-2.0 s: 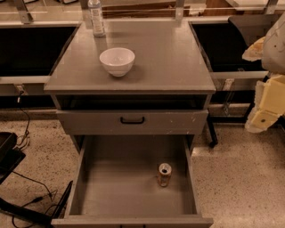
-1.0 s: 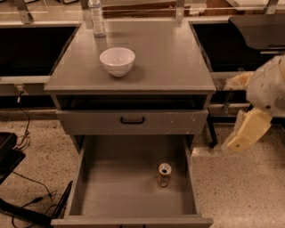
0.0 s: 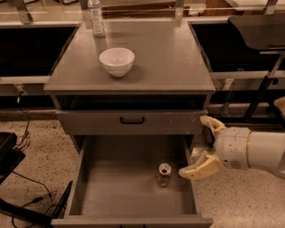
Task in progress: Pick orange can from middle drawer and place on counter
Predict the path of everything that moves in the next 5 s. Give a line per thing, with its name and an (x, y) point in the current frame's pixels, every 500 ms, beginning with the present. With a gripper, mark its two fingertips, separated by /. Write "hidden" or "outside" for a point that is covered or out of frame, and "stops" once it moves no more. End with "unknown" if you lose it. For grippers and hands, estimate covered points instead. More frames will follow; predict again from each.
robot gripper with yellow fingers: (179, 173)/(201, 118) (177, 168)/(200, 115) (177, 173)/(197, 123) (177, 179)/(193, 133) (177, 183)/(190, 139) (176, 187)/(188, 145) (173, 189)/(181, 149) (168, 189)/(175, 150) (163, 187)/(170, 150) (162, 185)/(167, 153) (159, 179)/(161, 161)

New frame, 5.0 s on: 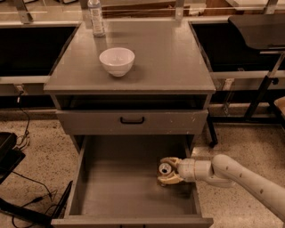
orange can: (164, 175) (165, 168) (166, 161) (168, 147) (173, 120) (175, 112) (183, 96) (194, 68) (206, 51) (198, 44) (182, 31)
robot gripper with yellow fingers: (159, 179)/(161, 161) (159, 172)/(161, 154) (159, 165)/(161, 148) (160, 150)/(162, 134) (165, 121)/(166, 105) (166, 112)/(168, 97) (173, 94)/(176, 80) (184, 62)/(188, 53) (196, 44)/(201, 37) (188, 38)/(192, 30) (173, 24)/(178, 16)

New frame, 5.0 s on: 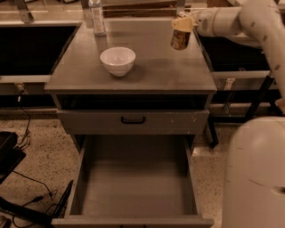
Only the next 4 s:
orange can: (182, 31) (170, 29) (164, 33) (162, 35) stops
robot gripper with yellow fingers: (173, 24)/(178, 16) (160, 22)/(165, 15) (154, 26)/(159, 19) (153, 28)/(158, 21) (153, 28)/(158, 21) (150, 30)/(159, 21) (144, 31)/(162, 20) (151, 26)/(170, 15) (159, 24)/(175, 12)

